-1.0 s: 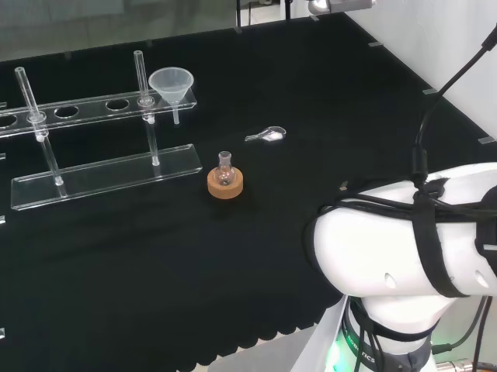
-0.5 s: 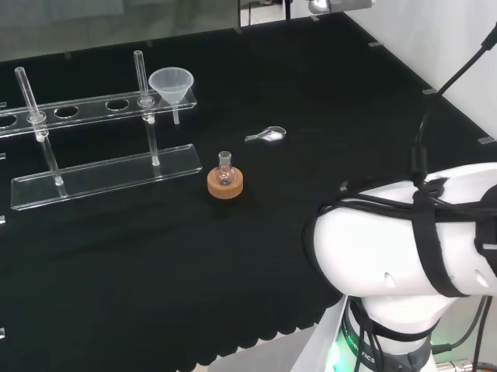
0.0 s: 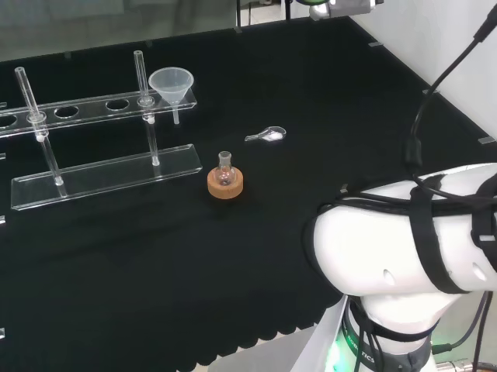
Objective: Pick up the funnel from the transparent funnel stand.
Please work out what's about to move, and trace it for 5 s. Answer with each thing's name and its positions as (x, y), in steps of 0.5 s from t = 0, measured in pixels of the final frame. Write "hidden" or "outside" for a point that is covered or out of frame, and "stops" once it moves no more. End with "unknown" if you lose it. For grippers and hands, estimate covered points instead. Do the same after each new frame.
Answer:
robot's hand: outside outside outside (157, 15) (137, 31) (131, 55) (135, 71) (139, 73) (142, 77) (151, 78) (152, 80)

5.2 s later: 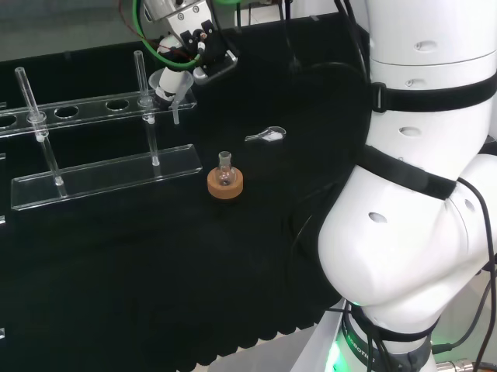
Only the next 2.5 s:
translucent plastic funnel: (172, 88) (172, 88) (172, 88) (172, 87) (170, 76) (172, 62)
robot's hand: (153, 81) (154, 81) (156, 82) (166, 84) (158, 72) (163, 60)

